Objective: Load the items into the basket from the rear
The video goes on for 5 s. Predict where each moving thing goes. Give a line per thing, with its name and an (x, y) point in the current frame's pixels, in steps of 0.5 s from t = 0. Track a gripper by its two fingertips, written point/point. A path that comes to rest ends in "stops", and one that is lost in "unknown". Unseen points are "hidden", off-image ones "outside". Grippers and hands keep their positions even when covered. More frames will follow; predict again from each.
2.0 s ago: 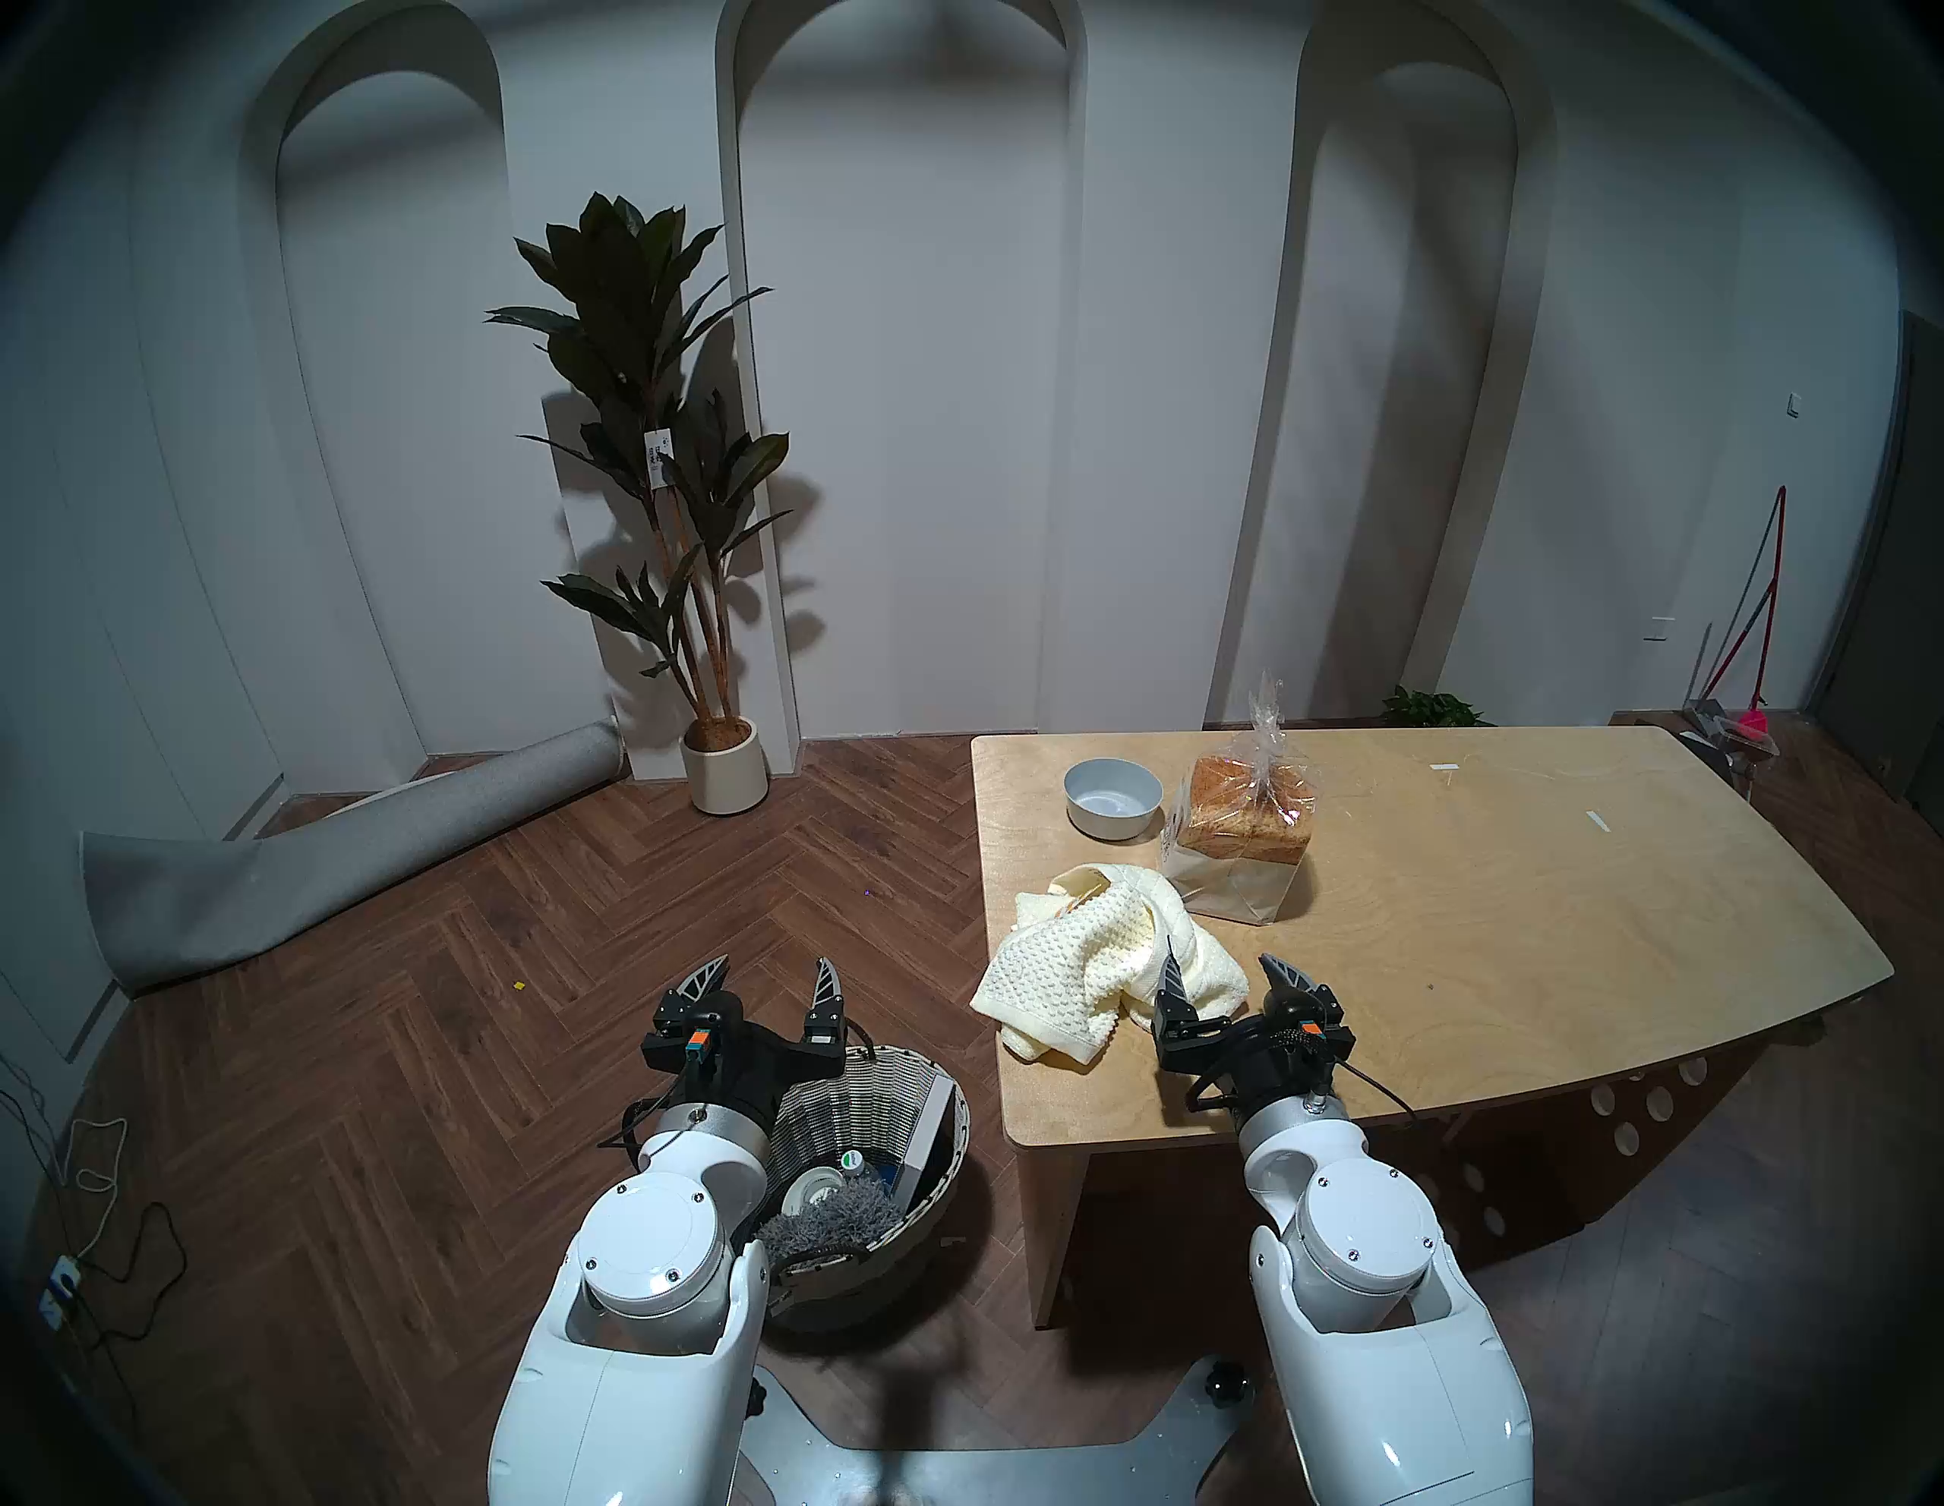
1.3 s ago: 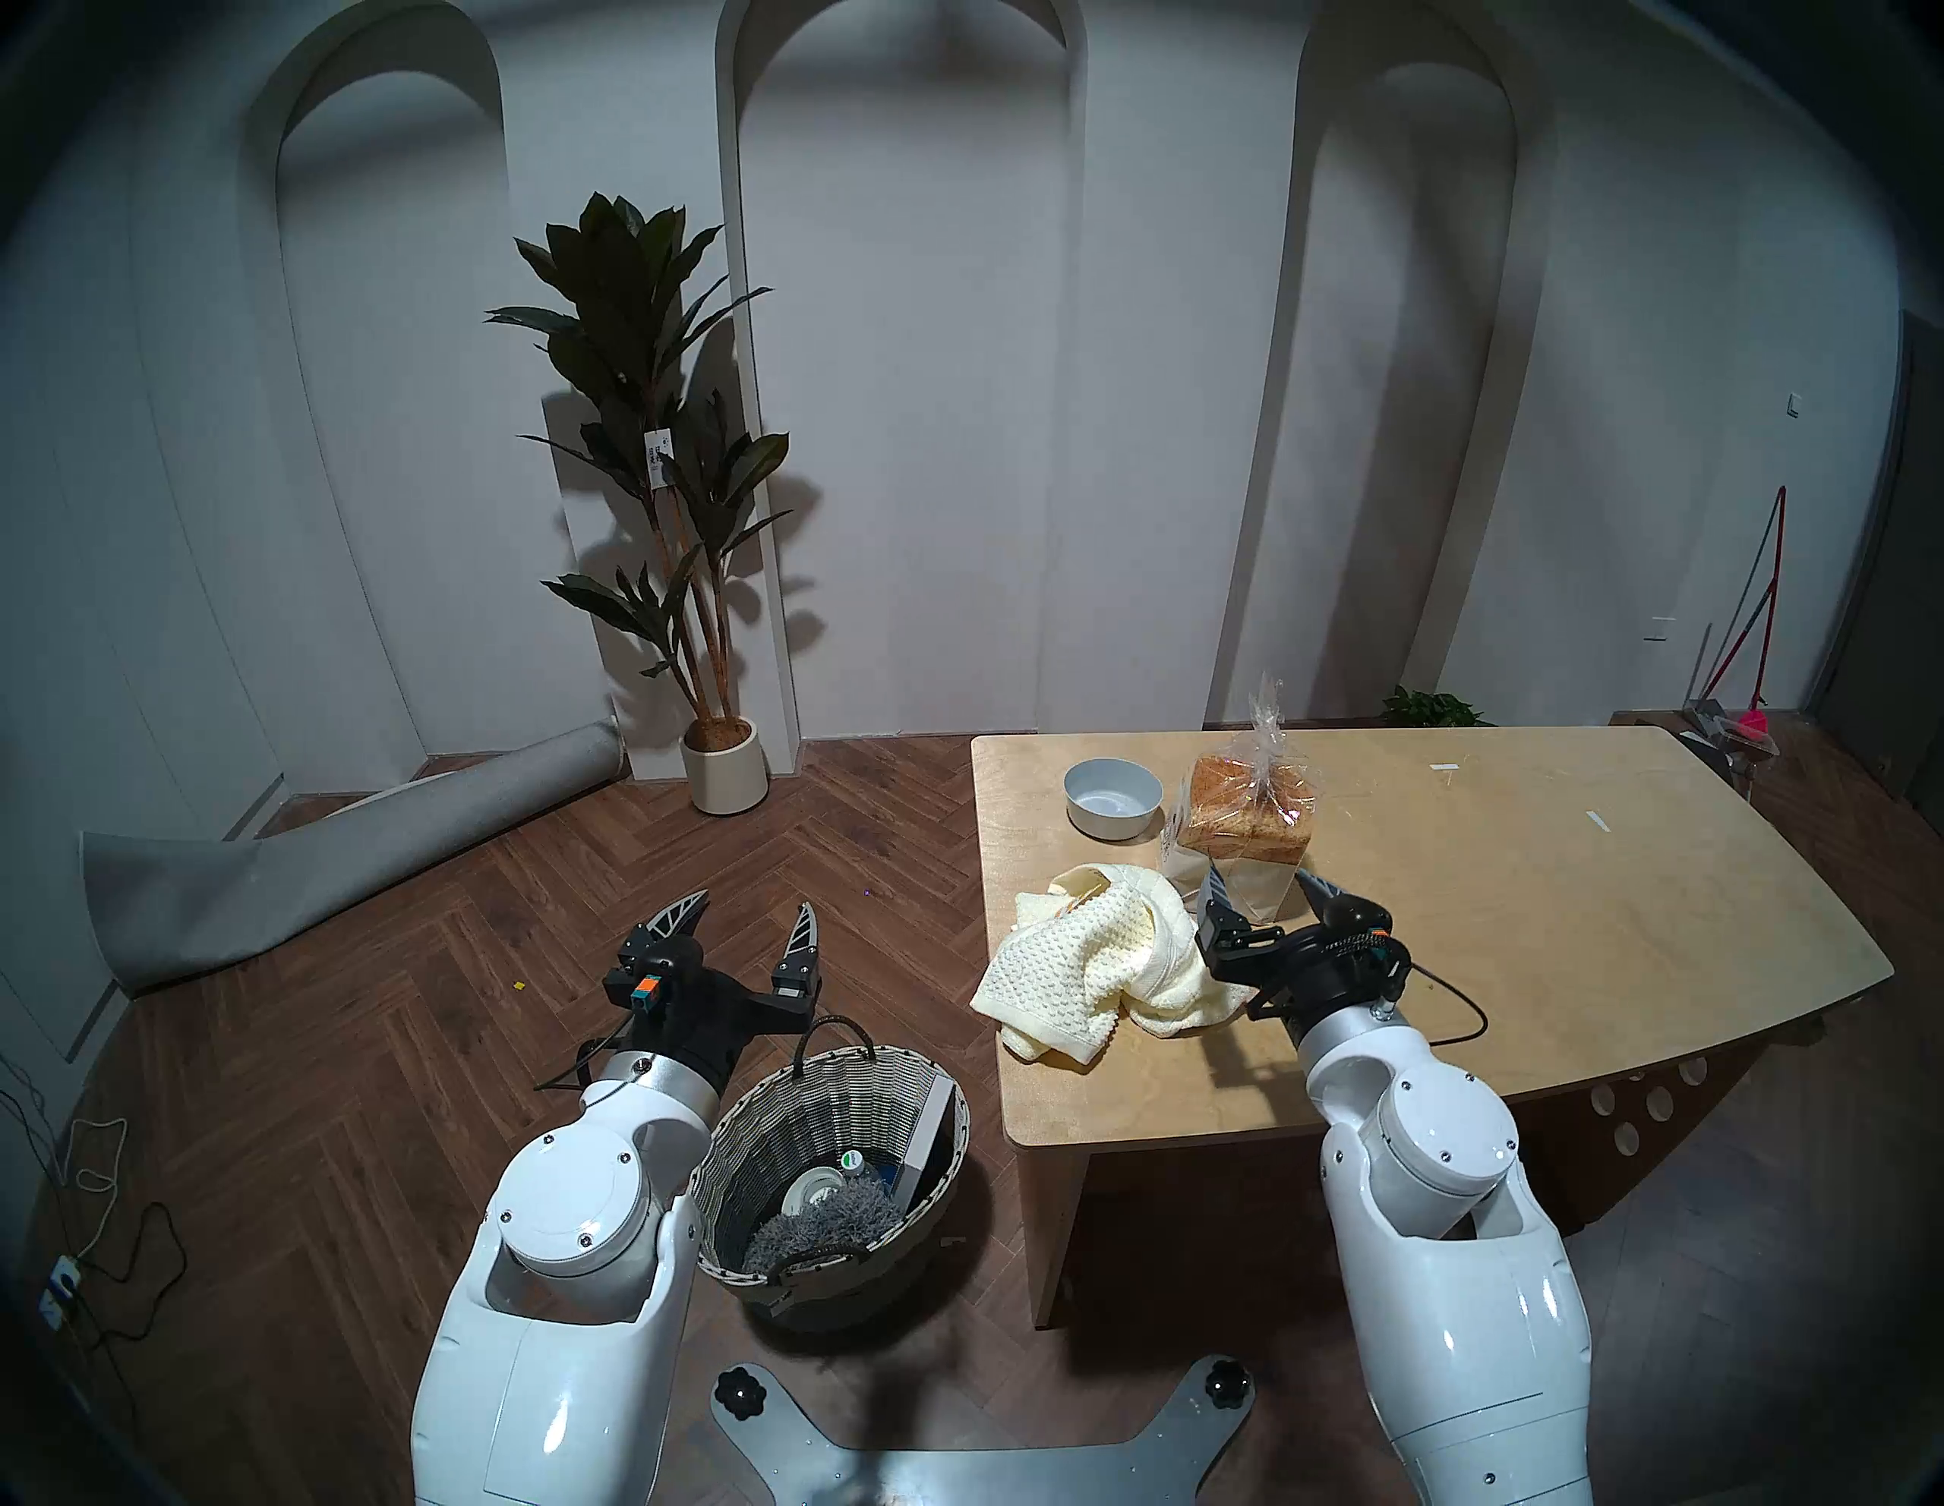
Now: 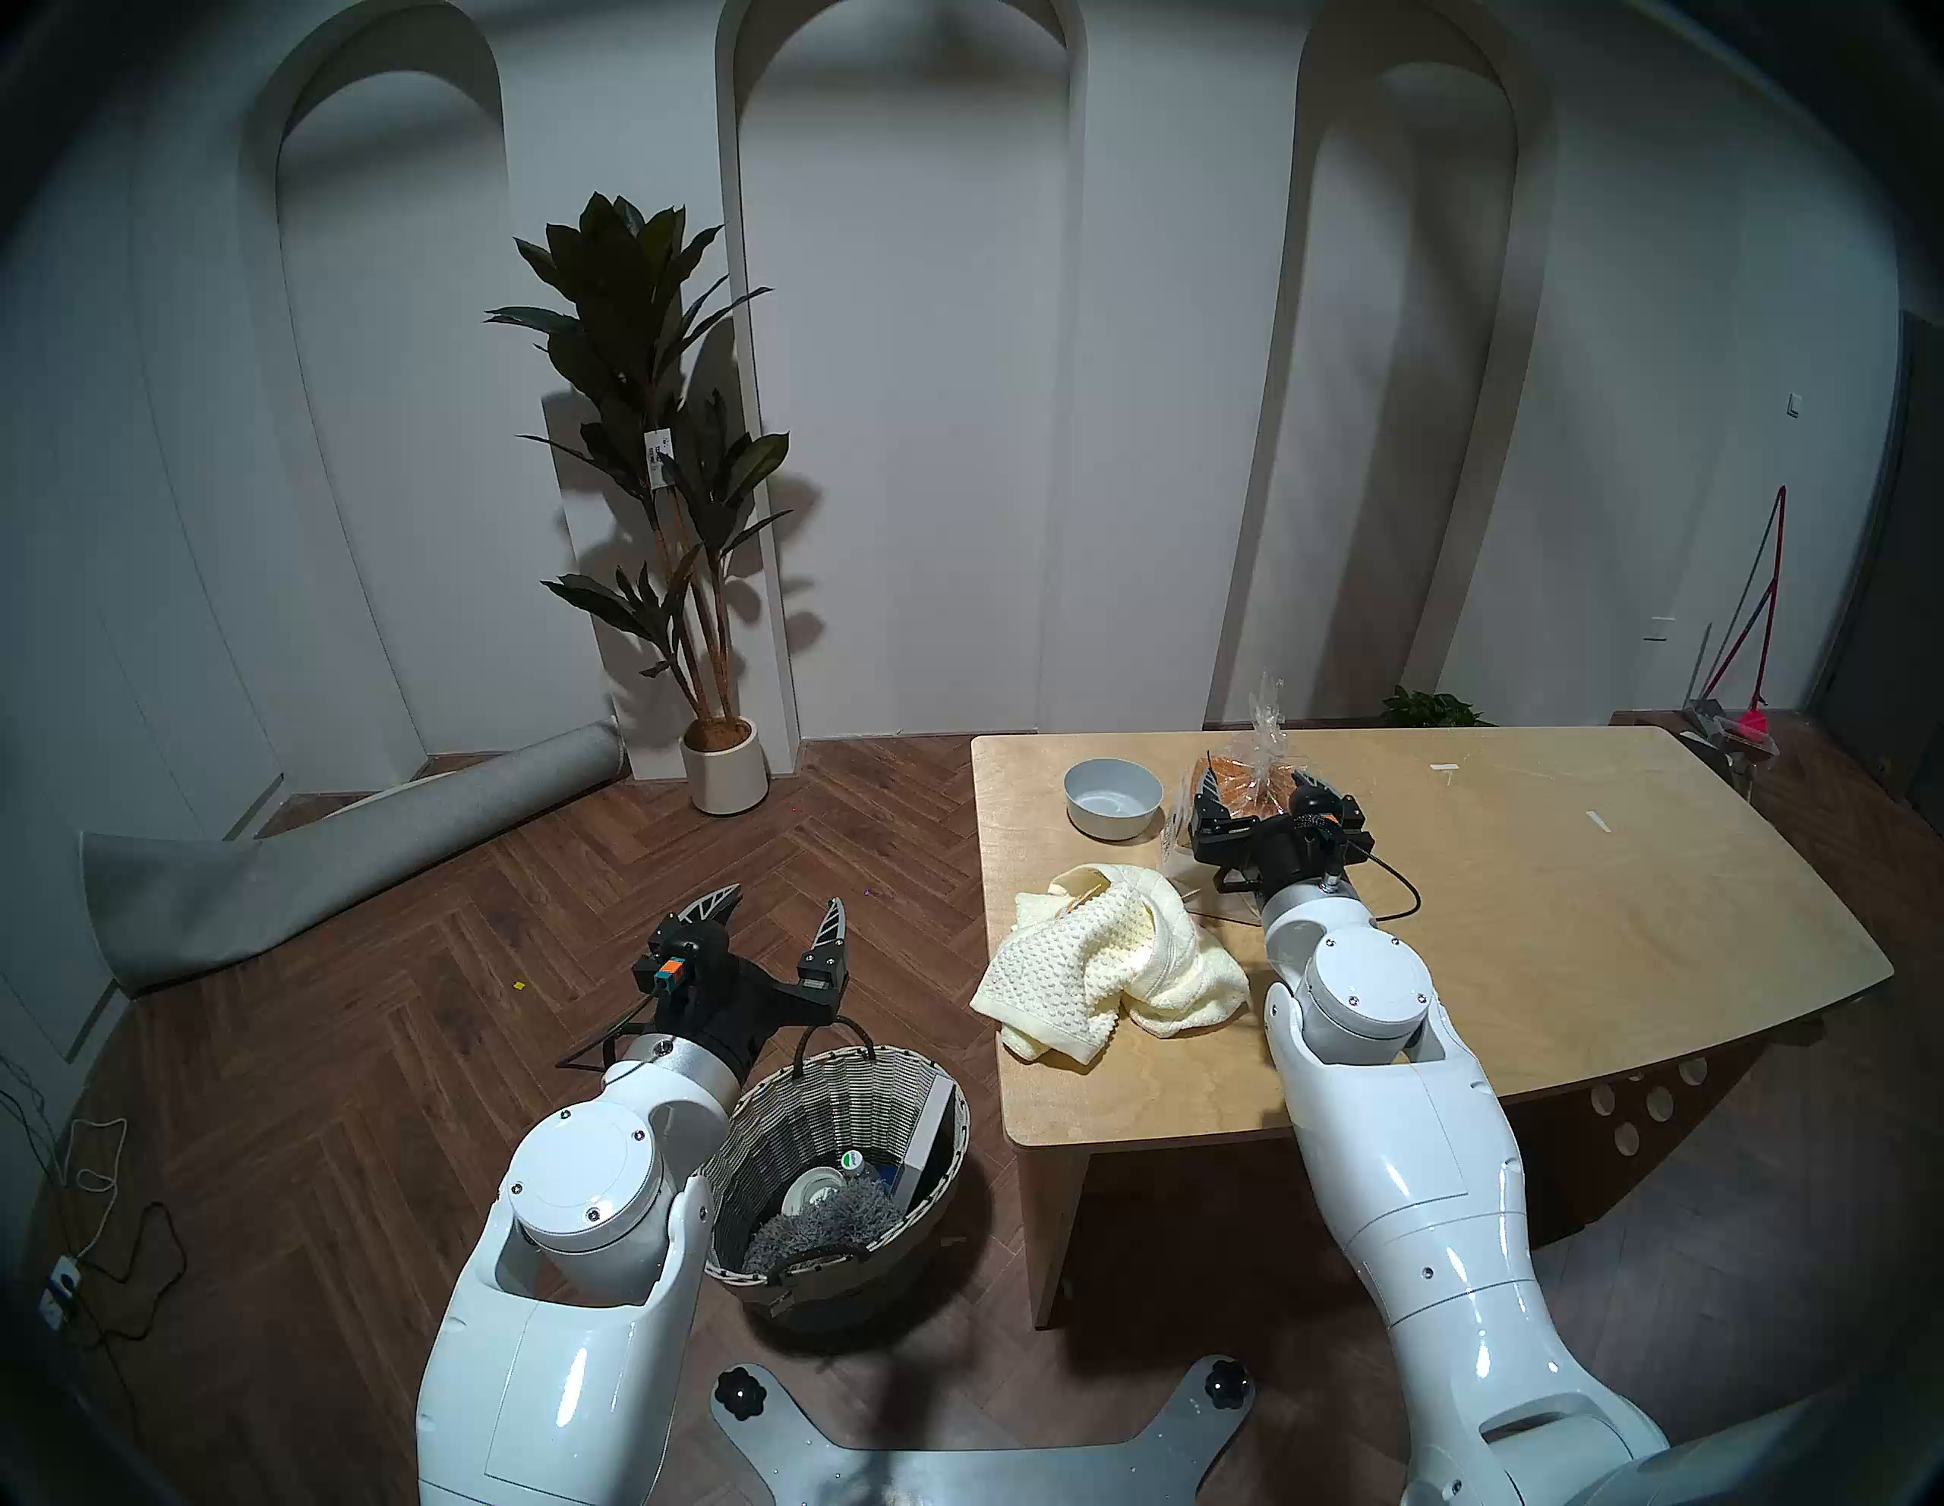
bread loaf in clear plastic bag: (1242, 832) (1239, 831) (1235, 829) (1238, 809) (1263, 726) (1197, 664) (1048, 704) (946, 805) (904, 868) hidden (832, 1154)
robot's left gripper: (736, 891)/(829, 904) (737, 888)/(830, 901) (740, 886)/(834, 900) (743, 887)/(837, 900) (746, 887)/(840, 900) (741, 888)/(834, 899) (674, 896)/(770, 899) (614, 920)/(714, 917) (595, 923)/(698, 918) stops
robot's right gripper: (1278, 768)/(1197, 768) (1275, 740)/(1195, 738) (1269, 728)/(1190, 725) (1242, 711)/(1239, 711) (1285, 610)/(1283, 609) (1227, 471)/(1224, 471) (1046, 527)/(1043, 527) (904, 660)/(902, 660) (873, 758)/(870, 758) (837, 788)/(834, 787) (870, 785)/(787, 780)

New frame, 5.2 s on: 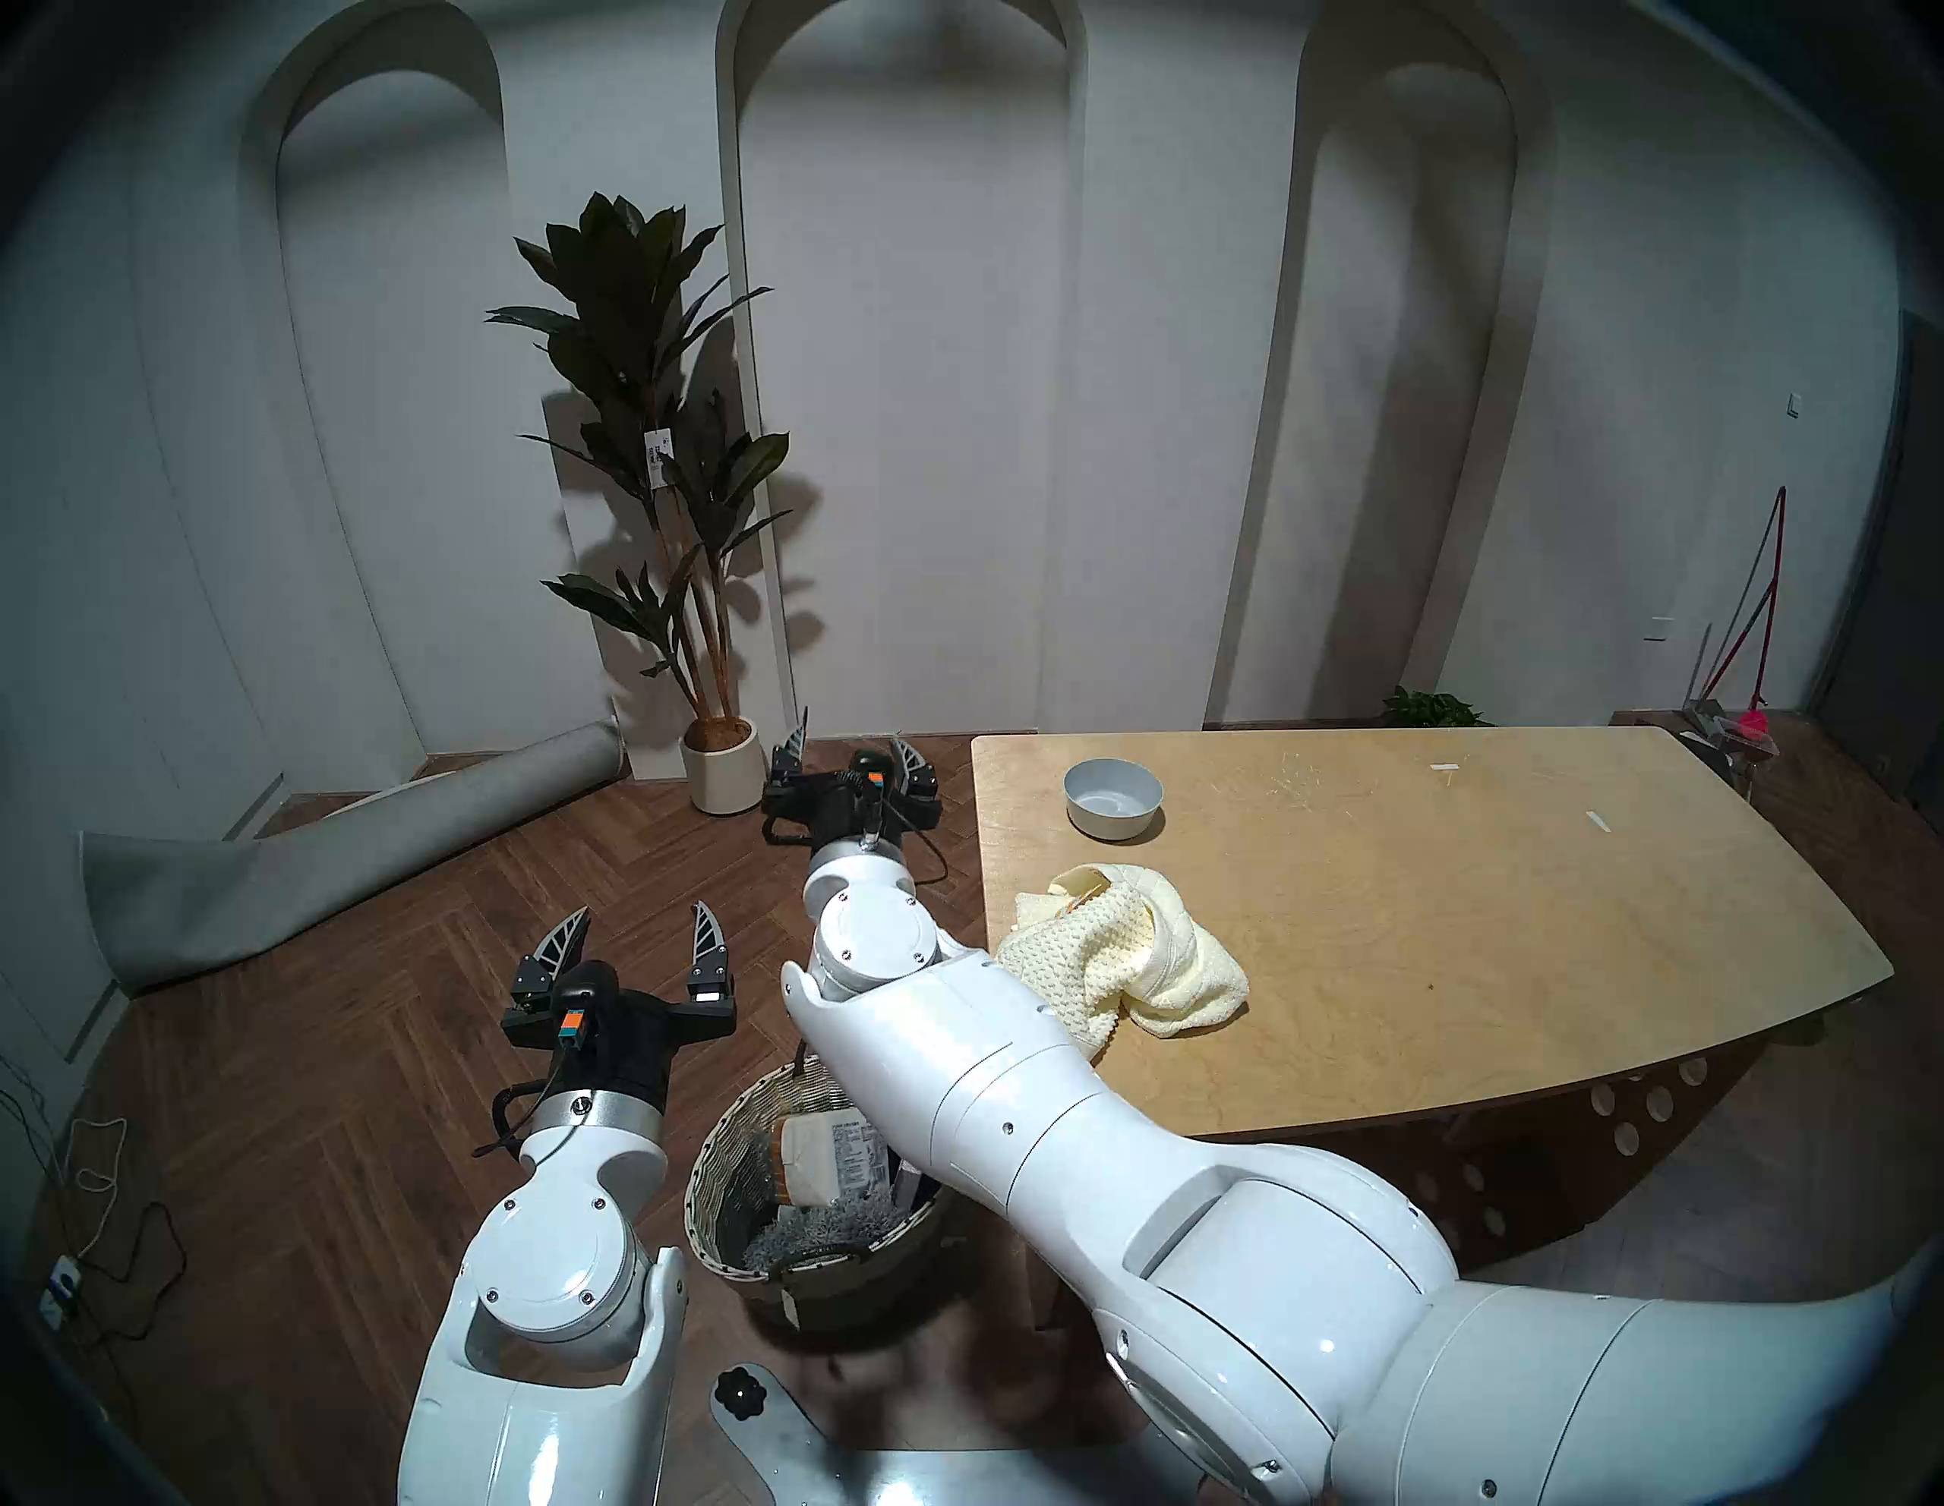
cream knitted cloth: (1106, 956) (1106, 956) (1106, 956) (1106, 956) (1106, 956) (1101, 947) (1093, 931) (1085, 914) (1018, 897) (917, 871) (850, 925)
robot's left gripper: (584, 915)/(690, 910) (625, 861)/(730, 861) (774, 864)/(871, 876) (927, 899)/(1016, 927) (980, 963)/(1057, 995) (1013, 967)/(1085, 998) (1027, 964)/(1089, 992) (1042, 923)/(1047, 925) (938, 844)/(943, 845) (844, 812)/(849, 813) (788, 866)/(794, 867)
robot's right gripper: (873, 743)/(789, 733) (1067, 579)/(990, 541) (1313, 565)/(1242, 516) (1472, 585)/(1396, 542) (1498, 593)/(1415, 567) (1493, 604)/(1409, 588) (1490, 607)/(1406, 592) (1470, 624)/(1388, 612) (1450, 639)/(1368, 632) (1410, 638)/(1328, 635) (1400, 630)/(1317, 628)

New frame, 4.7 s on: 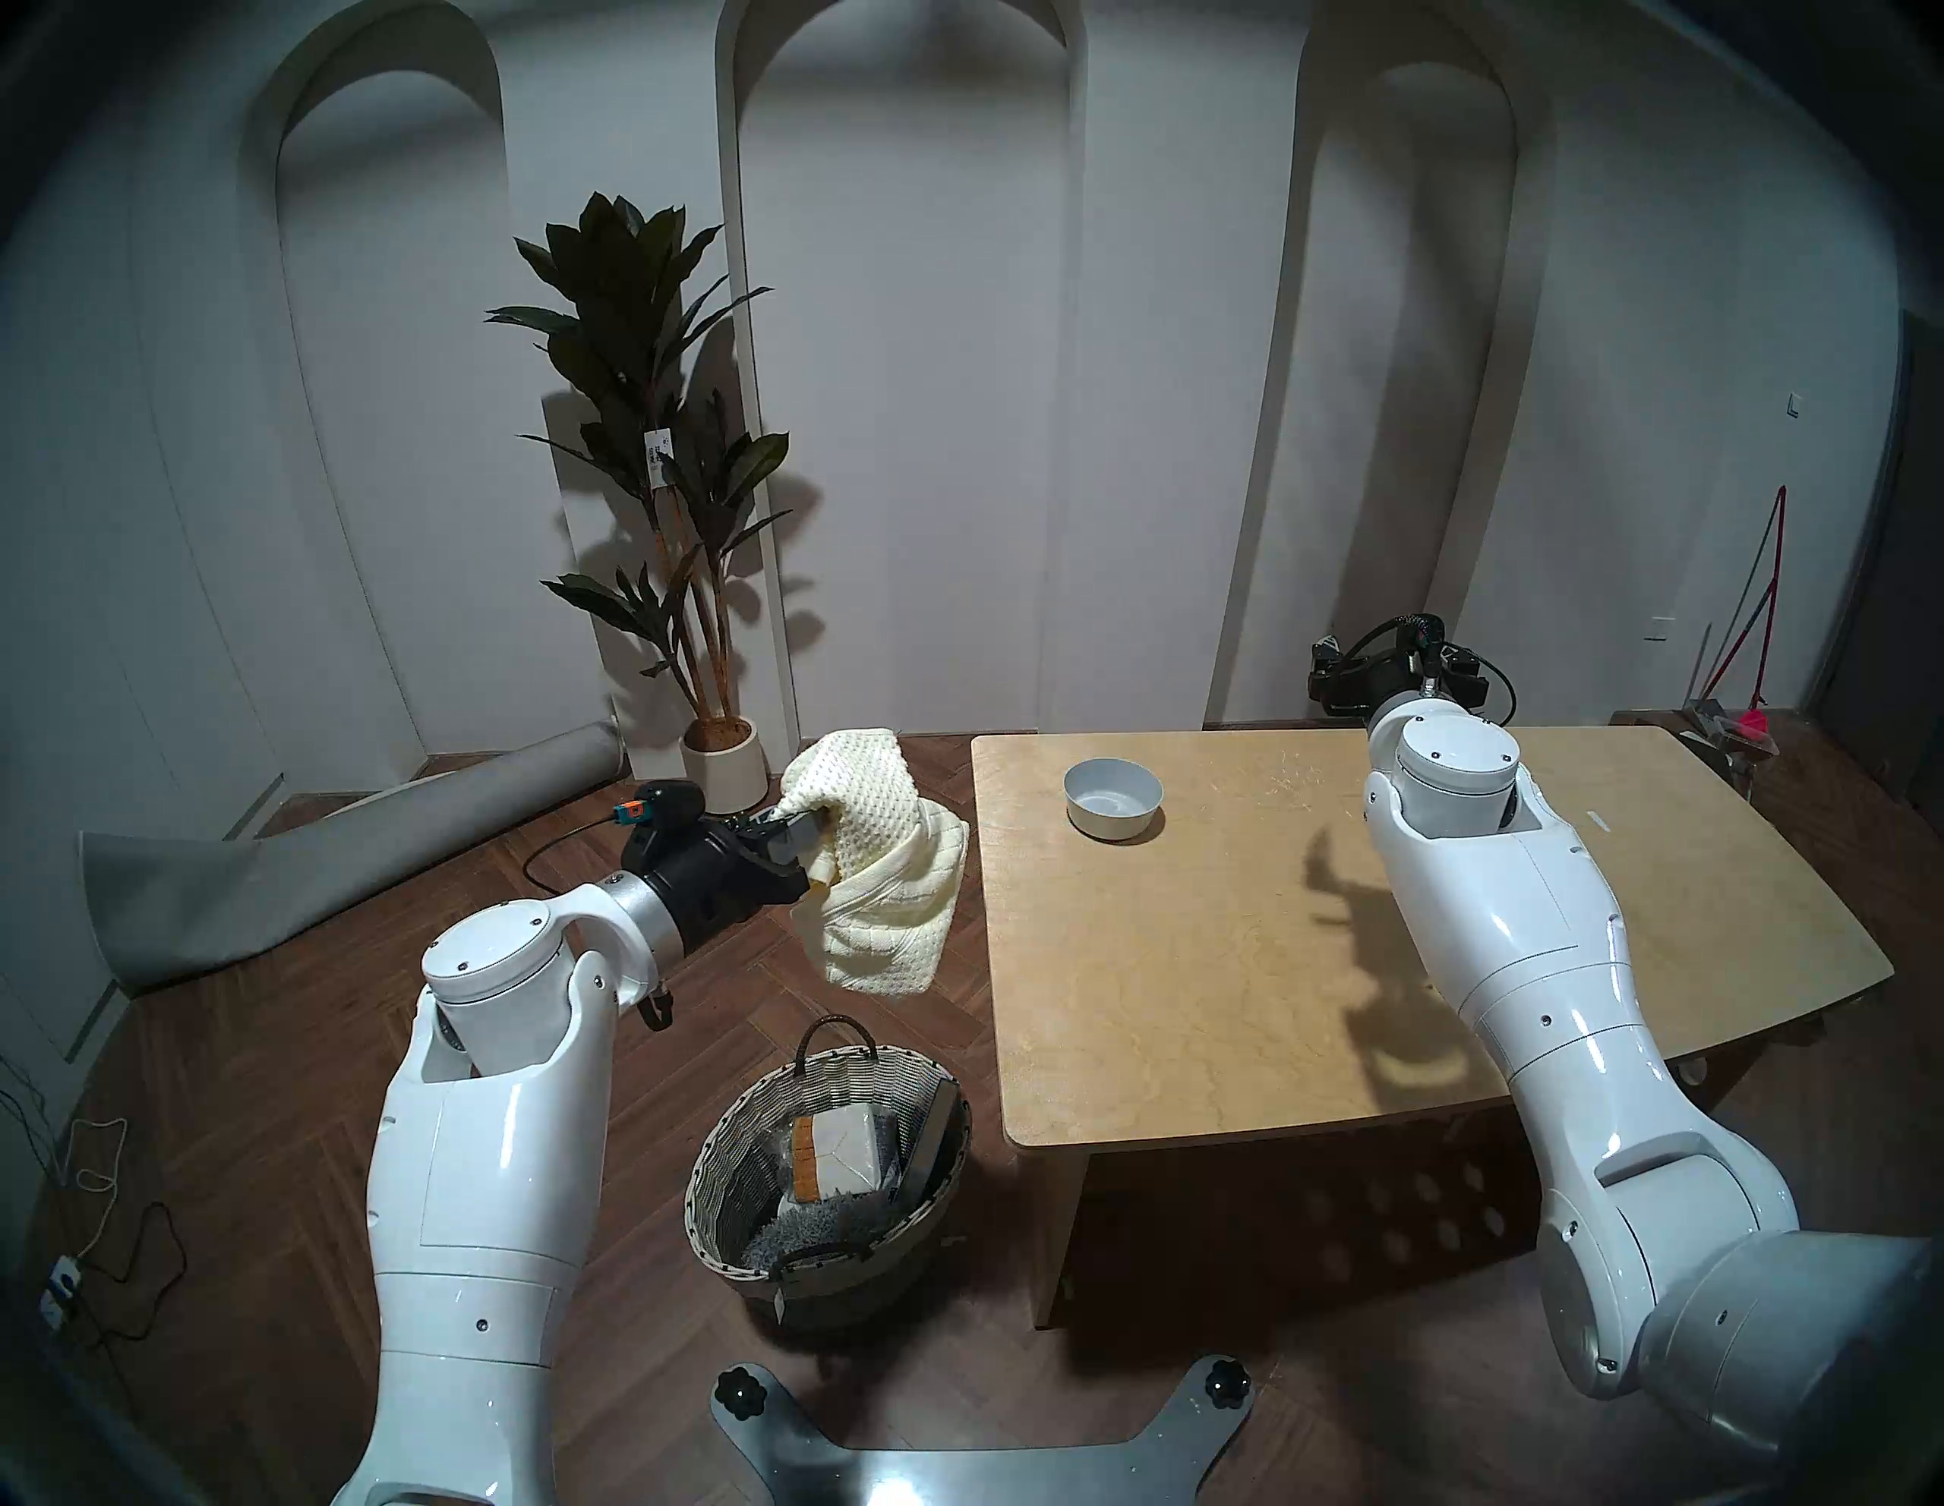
cream knitted cloth: (878, 859) (832, 969) (839, 1001) (846, 1054) (841, 1154) stops
robot's left gripper: (811, 806)/(816, 807) (783, 924)/(789, 925) (784, 960)/(790, 960) (760, 983)/(831, 990) (754, 964)/(827, 972) (733, 943)/(809, 946) (731, 941)/(809, 943) (730, 946)/(809, 948) (717, 967)/(798, 967) stops
robot's right gripper: (1401, 635)/(1319, 634) (1399, 637)/(1315, 635) (1402, 655)/(1317, 654) (1407, 656)/(1322, 653) (1392, 668)/(1307, 669) (1349, 730)/(1267, 726) (1271, 760)/(1193, 745) (1207, 765)/(1135, 740) (1188, 797)/(1120, 769) (1172, 830)/(1110, 794) (1160, 826)/(1100, 787)

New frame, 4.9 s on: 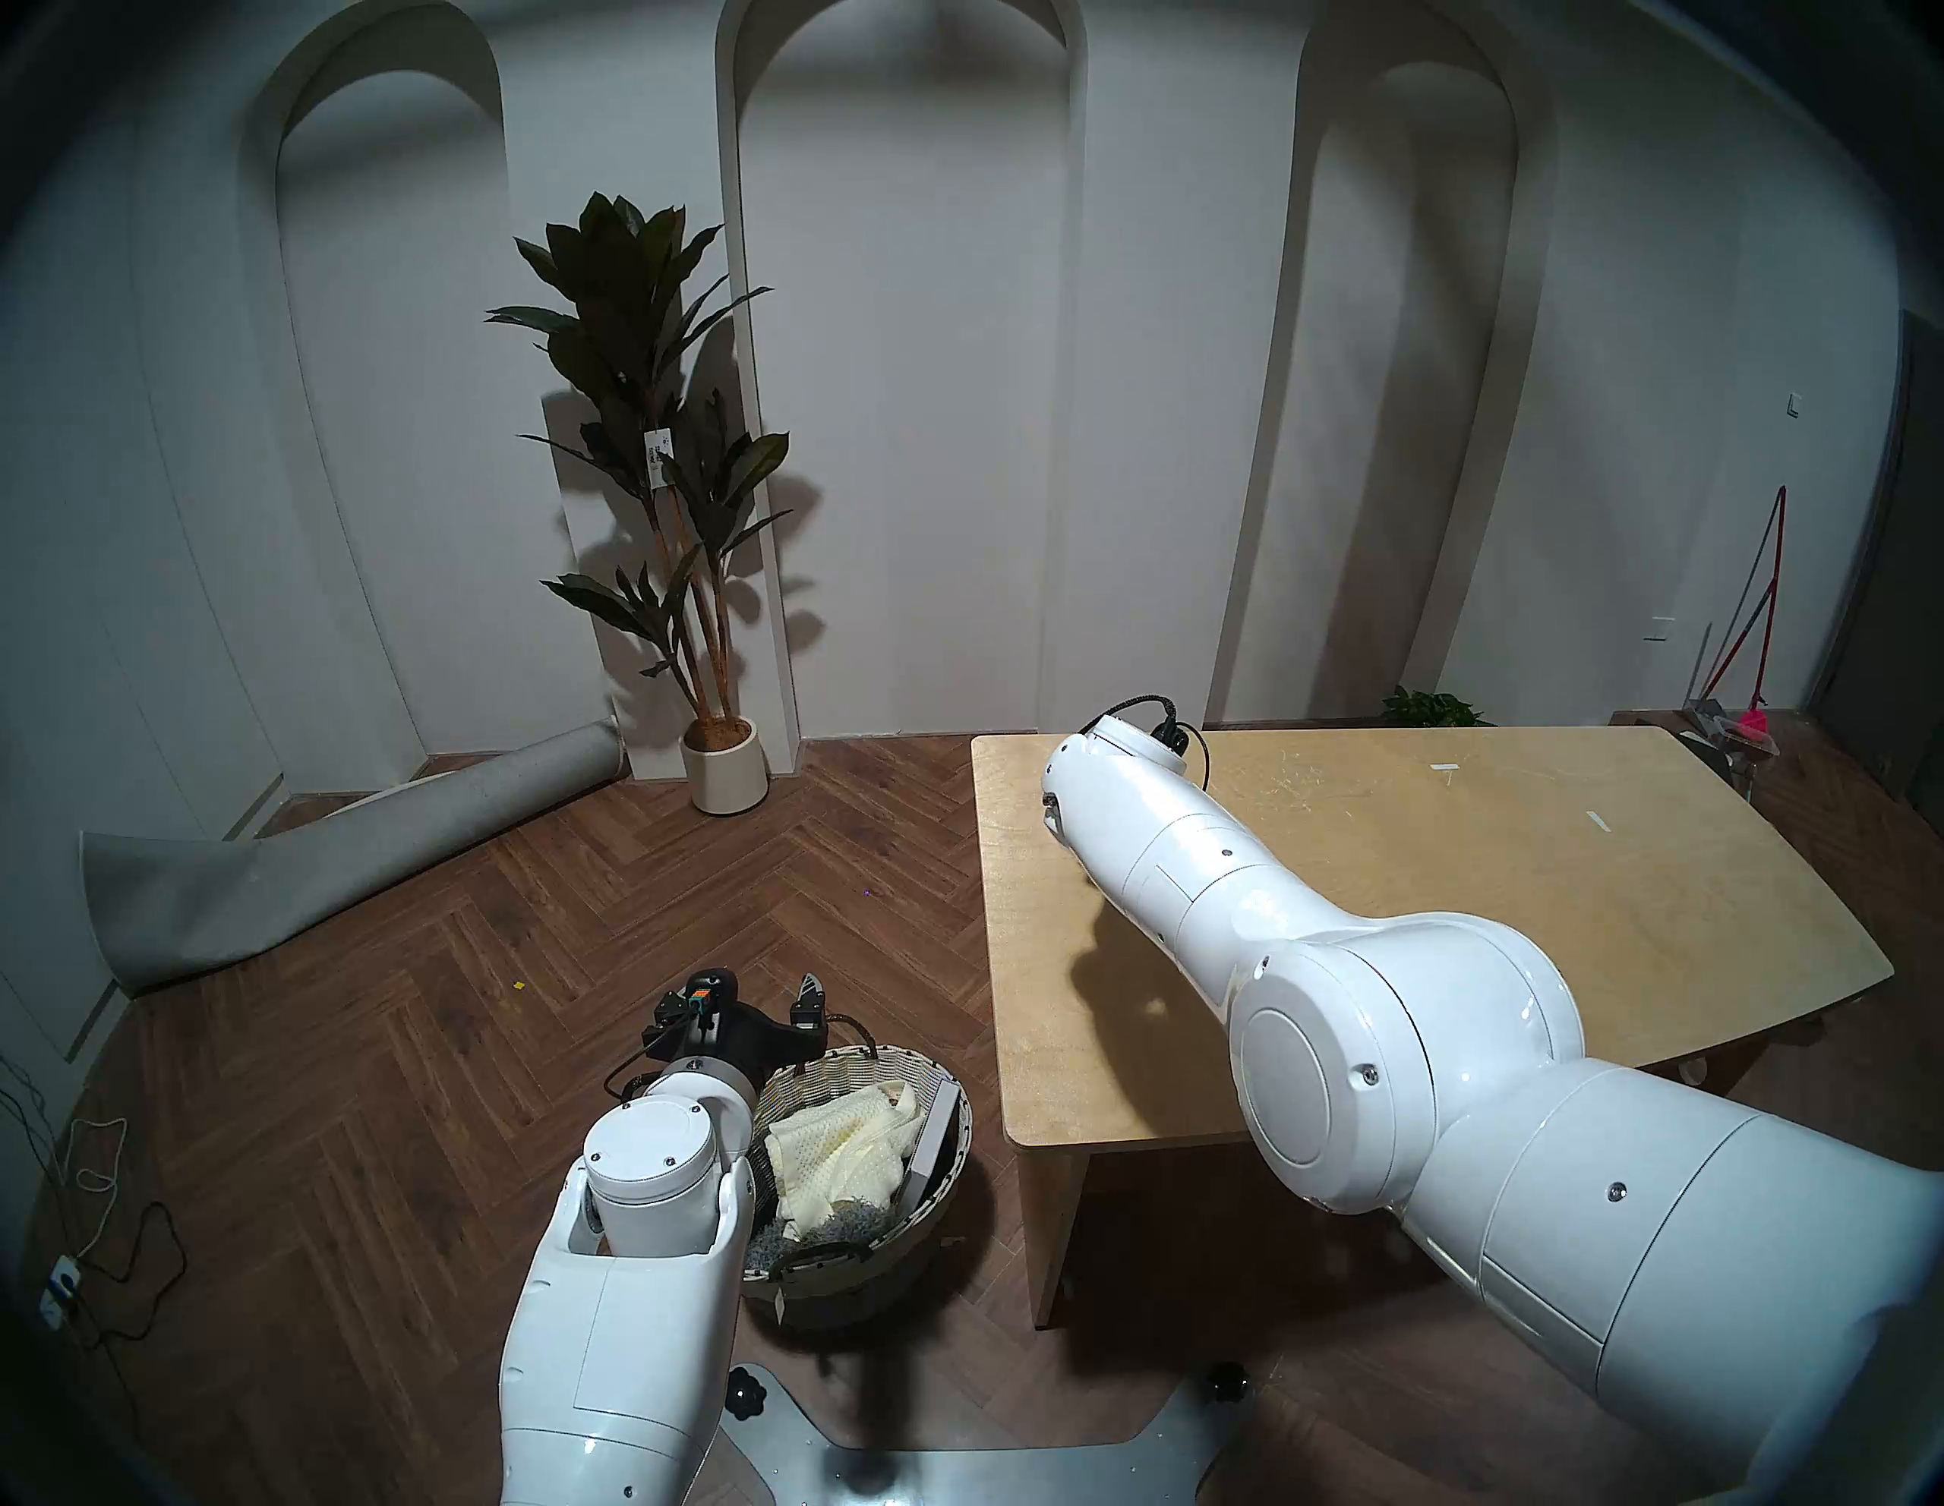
light grey bowl: hidden hidden hidden (1112, 798) (1112, 792) (1112, 786) (1103, 786) (1093, 789) hidden hidden (908, 802)
robot's left gripper: (717, 981)/(800, 981) (722, 986)/(805, 986) (727, 990)/(810, 991) (734, 996)/(817, 997) (733, 999)/(815, 1003) (729, 998)/(811, 1003) (726, 1000)/(808, 1006) (728, 1000)/(810, 1006) (717, 992)/(799, 995) (671, 990)/(754, 985) (598, 1004)/(684, 992)
robot's right gripper: (1162, 824)/(1101, 786) (1155, 832)/(1096, 793) (1163, 839)/(1104, 800) (1169, 846)/(1110, 808) (1167, 854)/(1108, 816) (1160, 860)/(1101, 822) (1143, 853)/(1095, 823) (1117, 828)/(1115, 827) (1090, 819)/(1088, 818) (1043, 802)/(1041, 801) (966, 829)/(964, 827)

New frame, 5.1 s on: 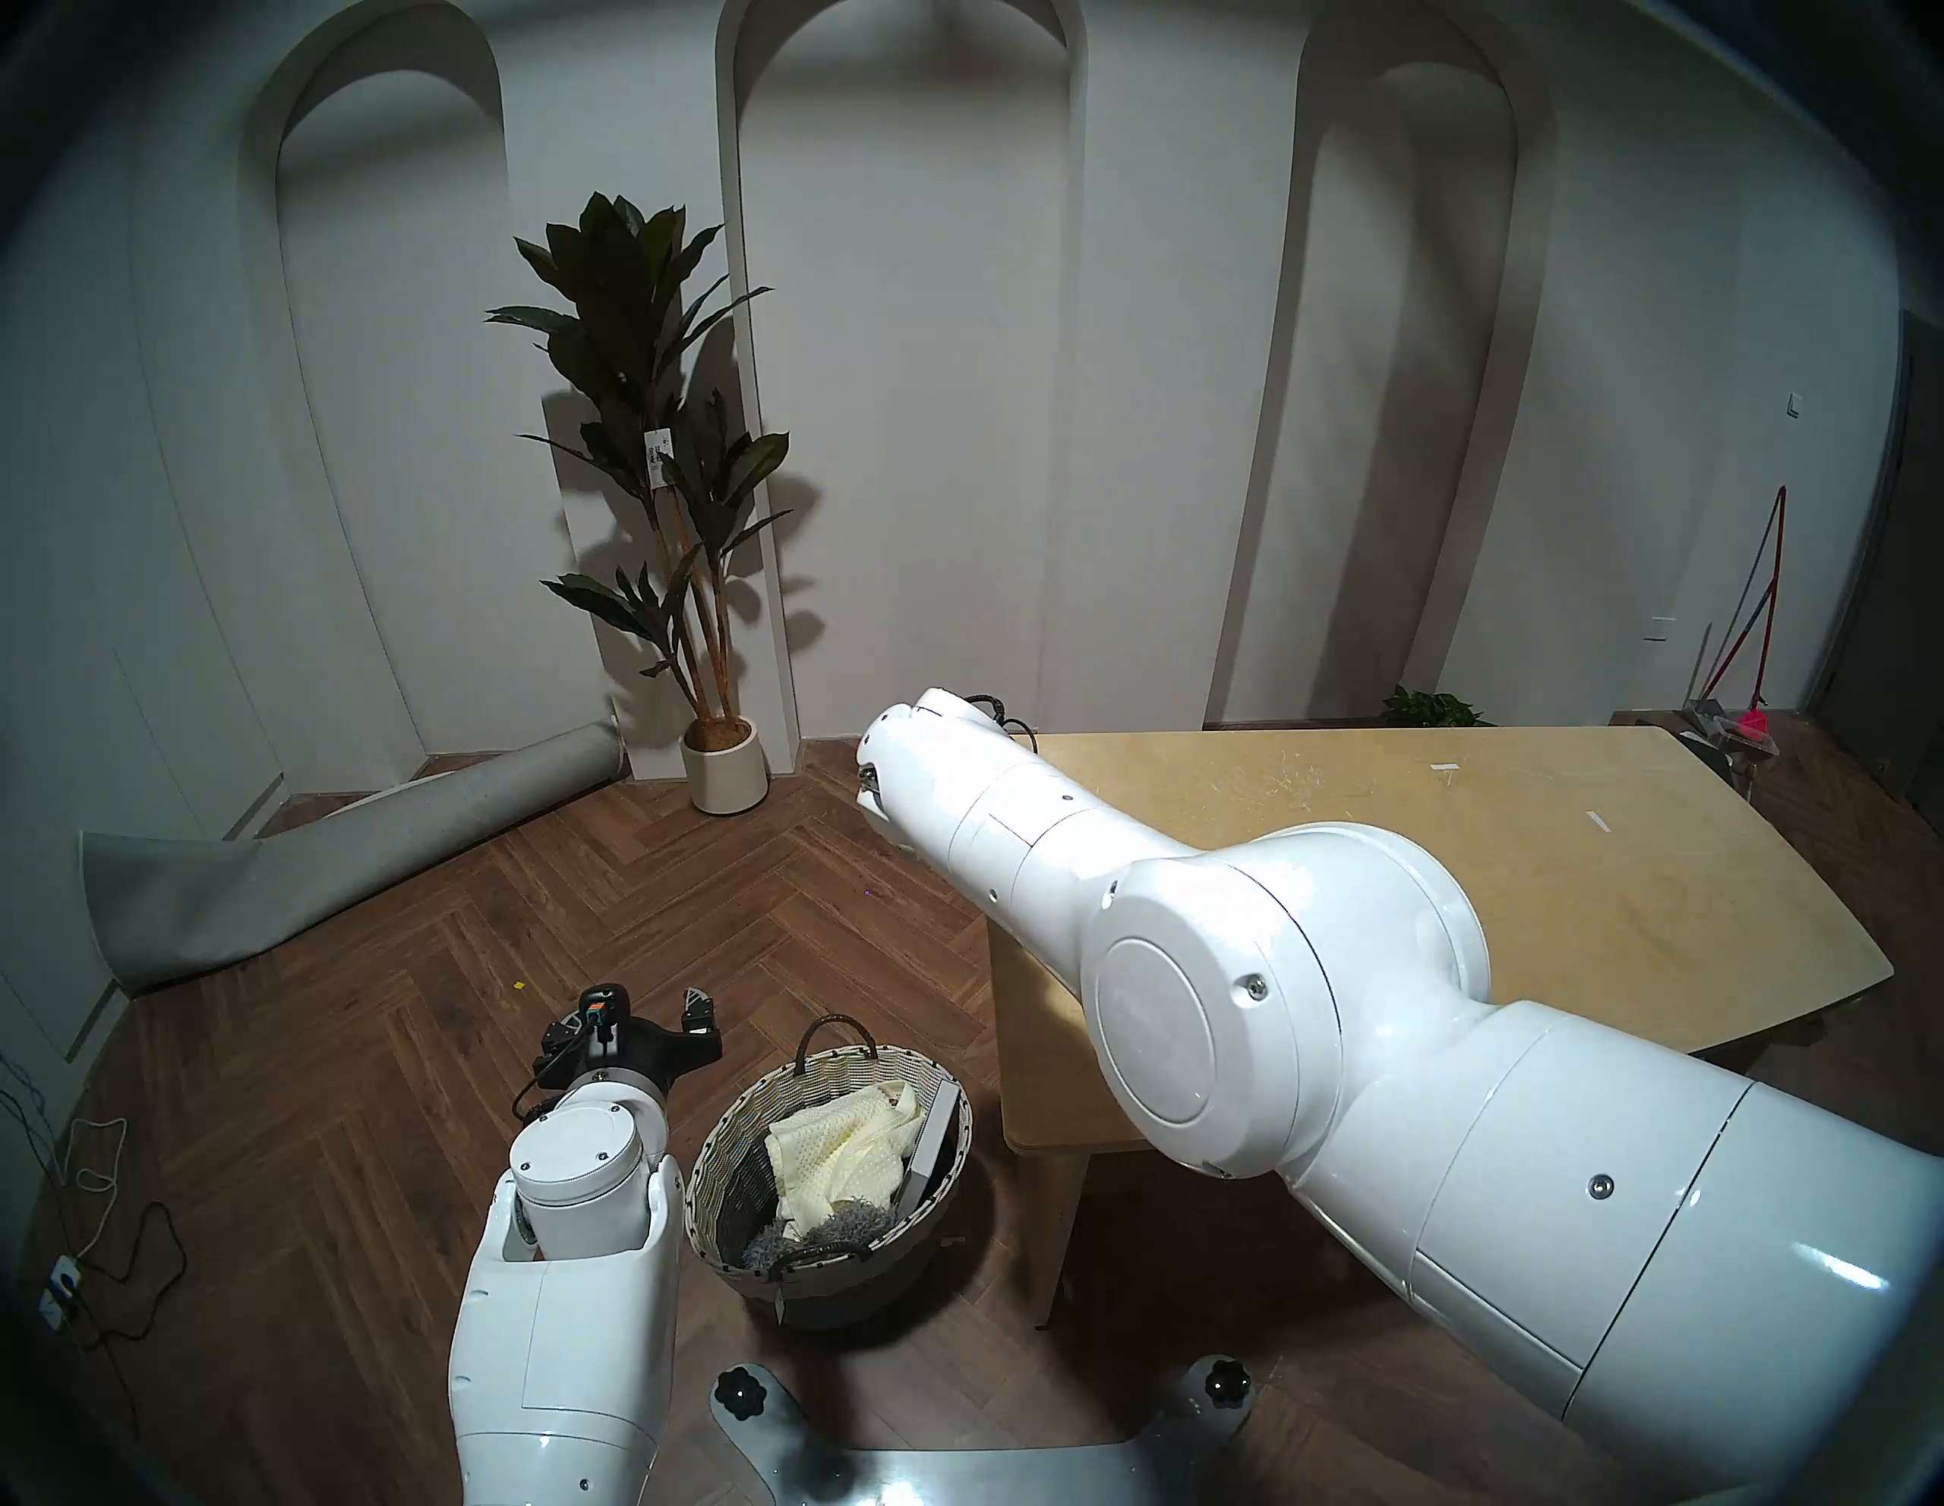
light grey bowl: (908, 802) (896, 857) (873, 891) (853, 911) (864, 1052) (875, 1142) stops
robot's left gripper: (594, 1009)/(680, 996) (581, 1021)/(667, 1003) (564, 1033)/(650, 1013) (551, 1042)/(638, 1019) (550, 1038)/(636, 1015) (565, 1022)/(651, 1002) (566, 949)/(656, 932) (561, 878)/(653, 865) (582, 835)/(674, 827) (596, 794)/(689, 791) (613, 760)/(704, 761)
robot's right gripper: (961, 837)/(959, 836) (944, 874)/(942, 873) (918, 905)/(916, 904) (898, 924)/(896, 923) (888, 934)/(885, 933) (911, 916)/(839, 890) (914, 797)/(841, 774) (1010, 780)/(939, 762) (1093, 771)/(1023, 756) (1144, 747)/(1074, 733) (1169, 721)/(1098, 708)

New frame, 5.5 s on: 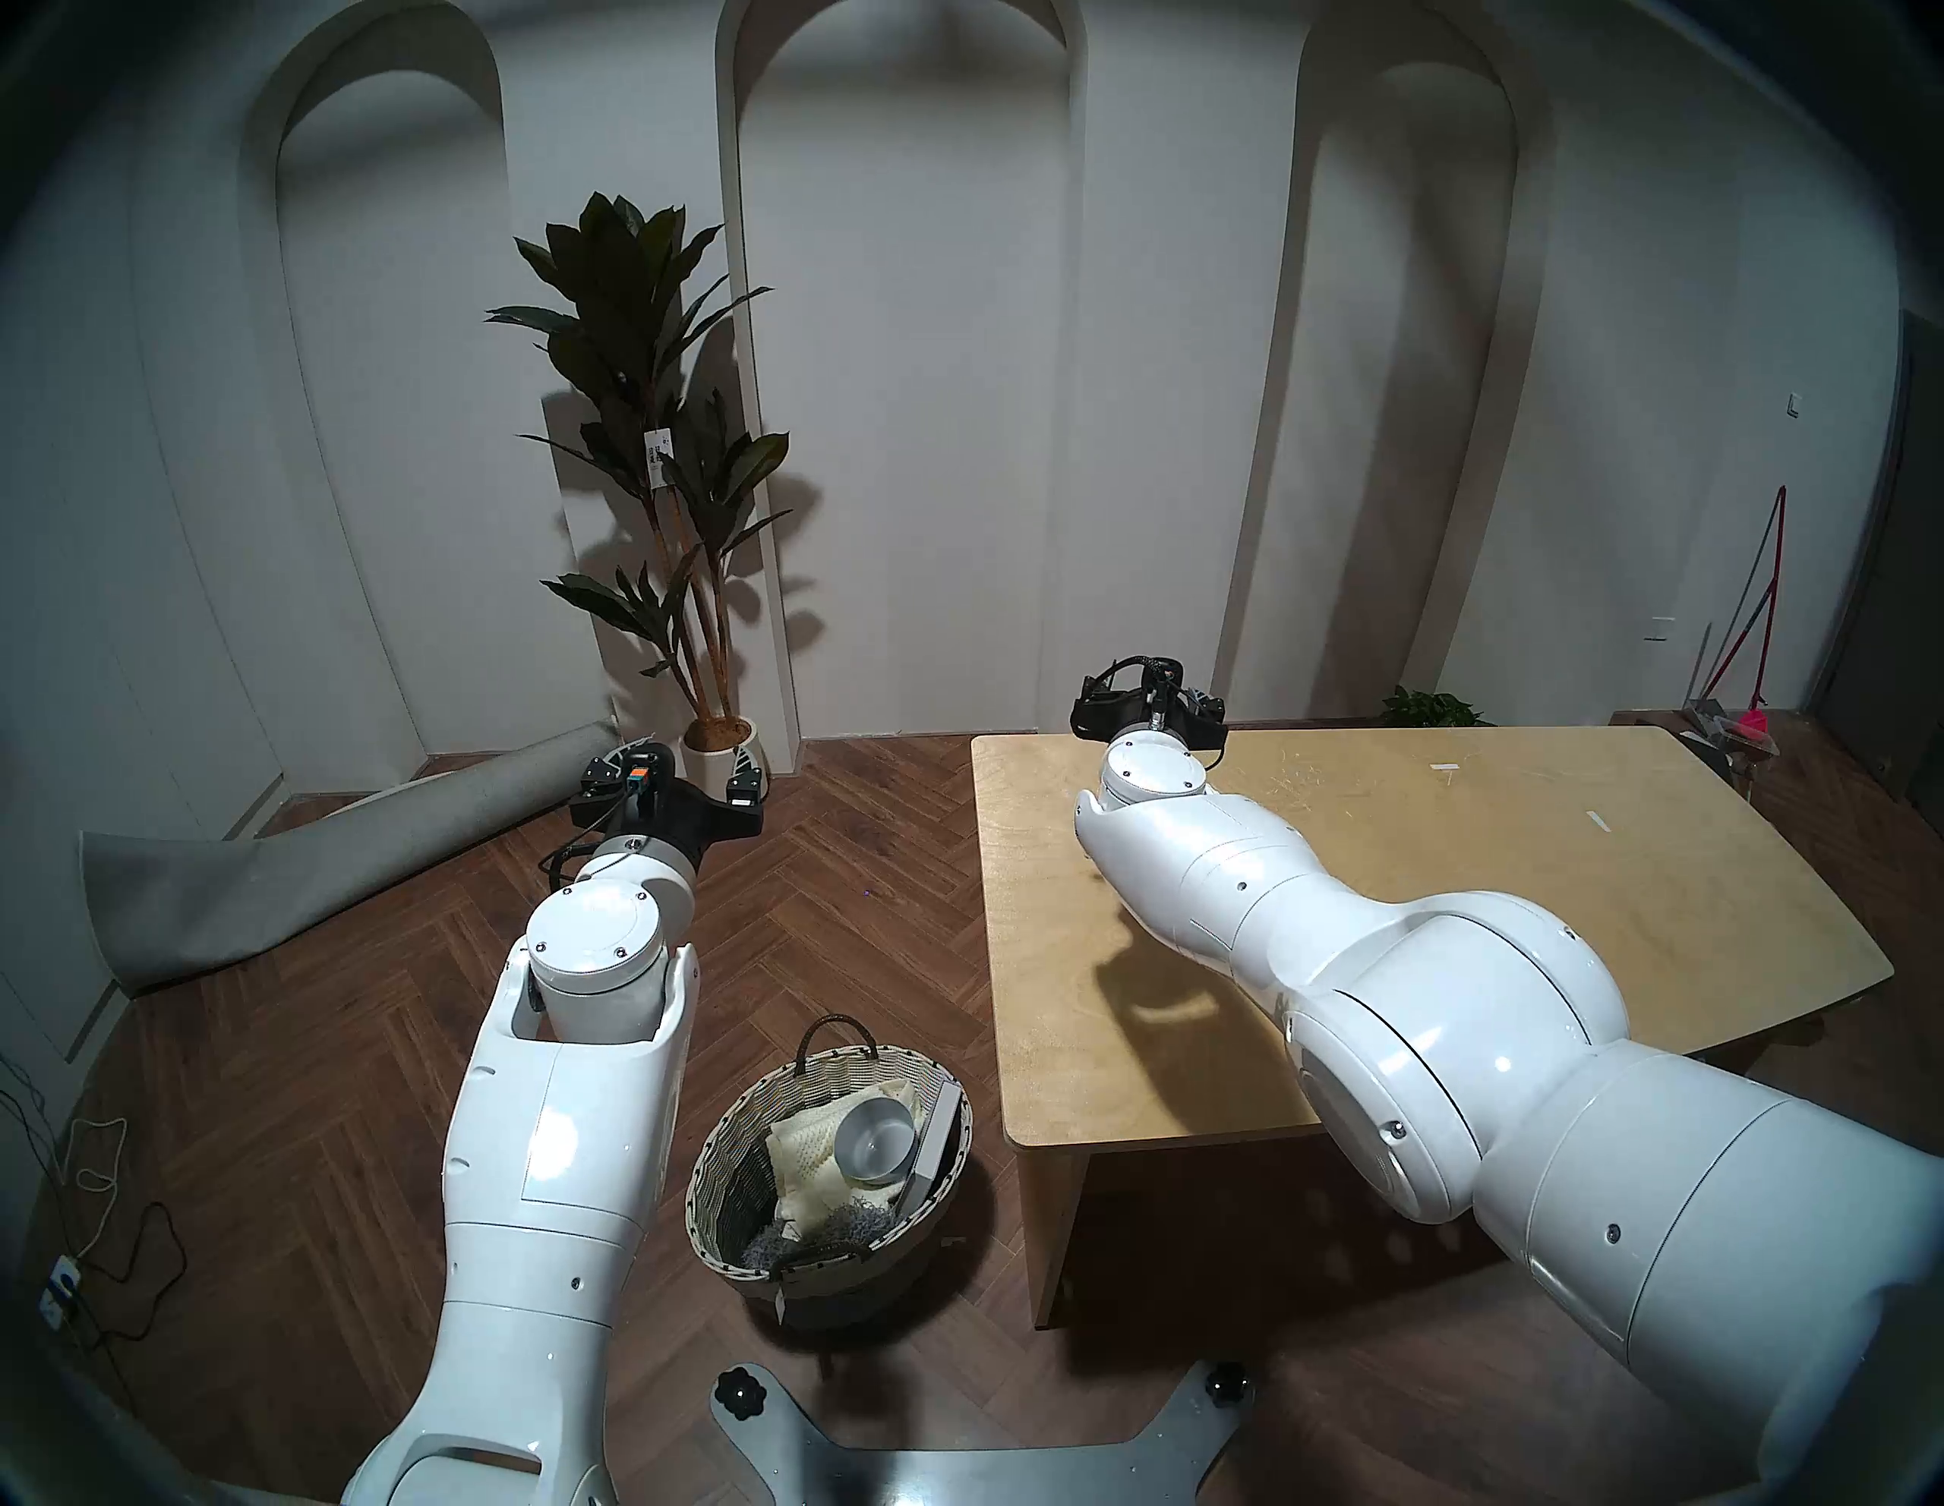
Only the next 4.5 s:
robot's left gripper: (640, 744)/(728, 750) (661, 739)/(747, 748) (677, 739)/(760, 751) (691, 735)/(771, 750) (677, 719)/(756, 731) (689, 730)/(767, 738) (691, 723)/(769, 728) (701, 719)/(778, 724) (710, 717)/(787, 725) (721, 715)/(796, 727)
robot's right gripper: (1172, 685)/(1100, 673) (1166, 670)/(1093, 660) (1156, 674)/(1083, 665) (1160, 664)/(1088, 649) (1149, 670)/(1079, 650) (1125, 671)/(1052, 655) (1146, 677)/(1069, 666) (1151, 698)/(1072, 696) (1146, 716)/(1068, 722) (1159, 721)/(1084, 721)

